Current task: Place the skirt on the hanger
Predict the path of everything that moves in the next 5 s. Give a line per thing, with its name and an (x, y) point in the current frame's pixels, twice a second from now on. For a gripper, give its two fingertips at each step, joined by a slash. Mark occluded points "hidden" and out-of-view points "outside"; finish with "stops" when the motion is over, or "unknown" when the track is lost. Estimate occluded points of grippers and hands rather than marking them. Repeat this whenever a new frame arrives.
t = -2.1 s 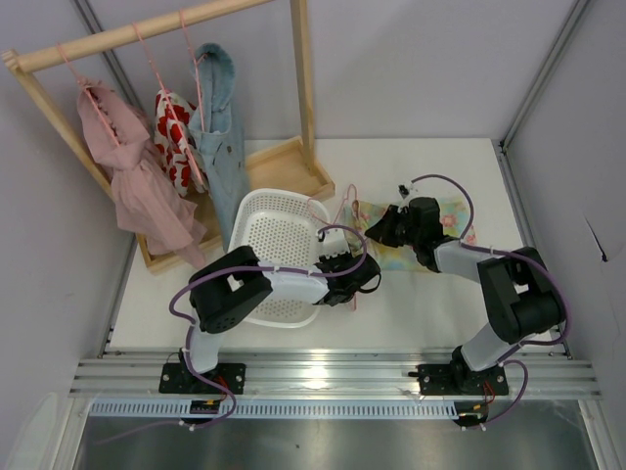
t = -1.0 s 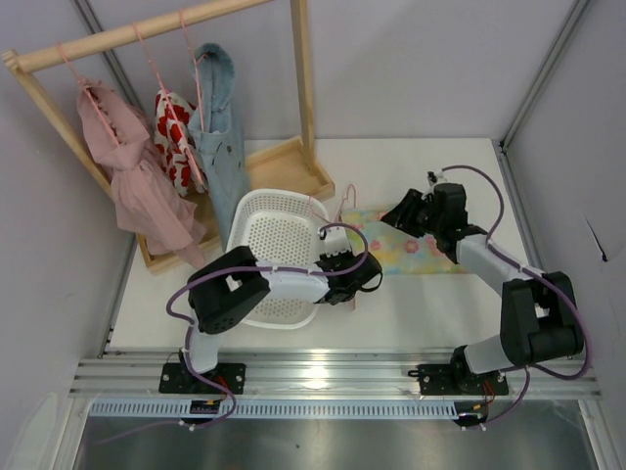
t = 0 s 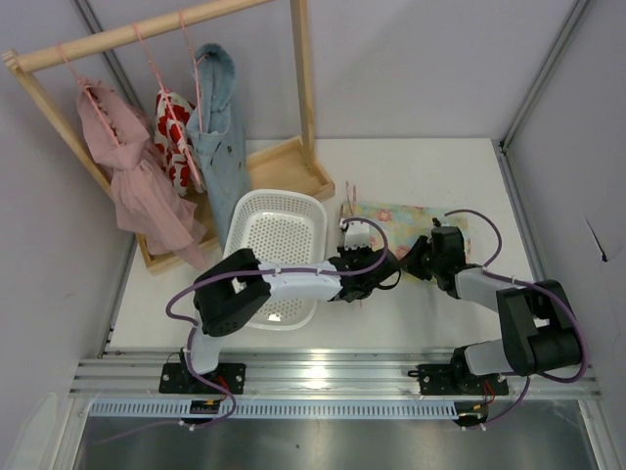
pastel floral skirt: (406, 241) (403, 242) (403, 242) (405, 243) (399, 239) (394, 236) (393, 235) (393, 235) (394, 233) (397, 212) (398, 178)
pink wire hanger: (353, 242) (366, 243) (378, 242) (383, 240) (386, 240) (386, 238) (384, 236) (387, 235) (390, 232) (393, 195) (385, 146)
robot's left gripper: (357, 257)/(357, 257) (363, 263)/(363, 263) (375, 260)/(375, 260) (383, 260)/(383, 260) (386, 261)/(386, 261) (389, 264)/(389, 264) (380, 254)/(380, 254) (384, 253)/(384, 253) (382, 252)/(382, 252) (390, 221)/(390, 221) (386, 172)/(386, 172)
robot's right gripper: (398, 263)/(400, 264) (392, 259)/(394, 260) (399, 255)/(401, 256) (440, 263)/(440, 263) (421, 266)/(421, 266) (416, 265)/(416, 265) (424, 269)/(424, 269) (424, 271)/(424, 271) (424, 258)/(426, 259) (451, 234)/(457, 238) (461, 221)/(468, 225)

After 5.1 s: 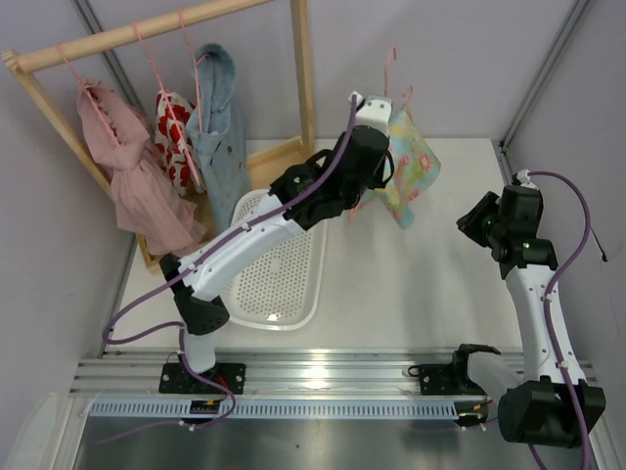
pastel floral skirt: (398, 168) (315, 171) (265, 143) (262, 103) (258, 88) (263, 94) (269, 102) (270, 108) (269, 112) stops
pink wire hanger: (382, 131) (306, 128) (257, 93) (255, 65) (251, 53) (254, 58) (259, 64) (263, 69) (266, 73) stops
robot's left gripper: (375, 160)/(375, 160) (308, 159)/(308, 159) (252, 127)/(252, 127) (258, 99)/(258, 99) (253, 78)/(253, 78) (252, 80)/(252, 80) (263, 93)/(265, 92) (258, 88)/(296, 81) (249, 128)/(293, 134) (225, 252)/(262, 258) (221, 282)/(256, 280)
robot's right gripper: (460, 221)/(466, 225) (458, 221)/(465, 226) (457, 224)/(464, 228) (452, 237)/(458, 241) (453, 241)/(460, 246) (453, 240)/(460, 245) (452, 241)/(459, 246) (444, 237)/(457, 245) (392, 230)/(417, 235) (327, 255)/(353, 256) (308, 254)/(327, 256)

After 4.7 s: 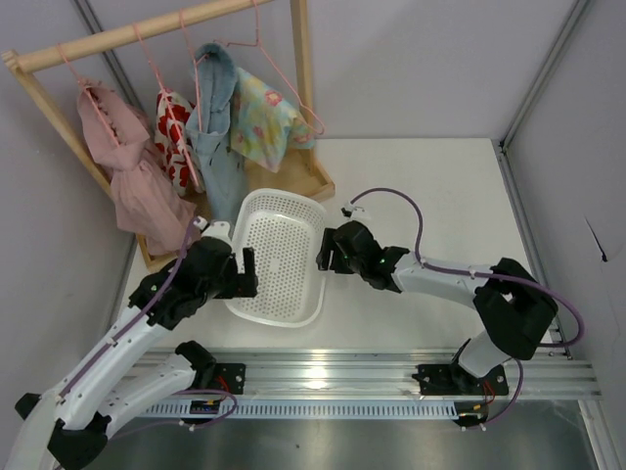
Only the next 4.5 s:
white perforated basket: (278, 258) (268, 259) (275, 265) (324, 262) (340, 278) (344, 282) stops
robot's left gripper: (219, 281)/(255, 281) (224, 281)/(259, 279) (225, 279)/(260, 277) (233, 264)/(268, 267) (251, 258)/(283, 262) (257, 221)/(291, 225) (241, 193)/(277, 203) (237, 243)/(267, 250) (237, 253)/(264, 255) (236, 253)/(264, 254)
robot's right gripper: (318, 259)/(340, 260) (310, 253)/(328, 255) (320, 250)/(322, 251) (385, 251)/(387, 252) (381, 264)/(388, 265) (400, 197)/(434, 201) (439, 189)/(479, 191) (430, 238)/(460, 244) (429, 244)/(457, 251) (428, 243)/(456, 251)

